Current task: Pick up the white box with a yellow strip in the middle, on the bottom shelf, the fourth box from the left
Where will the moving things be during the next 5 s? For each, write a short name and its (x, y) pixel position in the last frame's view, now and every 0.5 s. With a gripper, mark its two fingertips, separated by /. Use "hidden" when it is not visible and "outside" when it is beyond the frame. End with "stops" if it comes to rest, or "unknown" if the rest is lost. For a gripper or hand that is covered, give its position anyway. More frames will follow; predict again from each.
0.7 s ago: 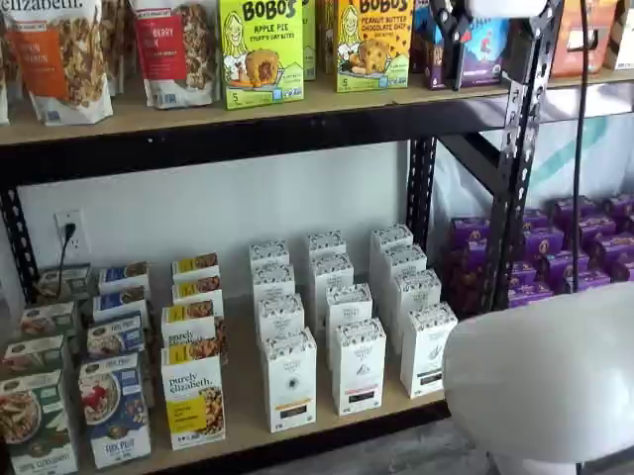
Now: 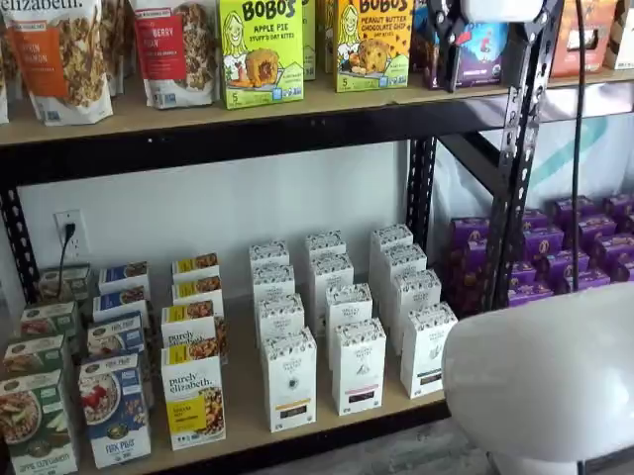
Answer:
gripper: (448, 82)/(508, 81) (437, 104)/(494, 101) (421, 144)/(475, 137) (398, 184)/(449, 176) (380, 209)/(428, 202) (352, 231)/(399, 224) (331, 254)/(377, 248) (318, 281)/(362, 274) (307, 306)/(349, 299) (305, 323)/(346, 315) (305, 331)/(345, 323)

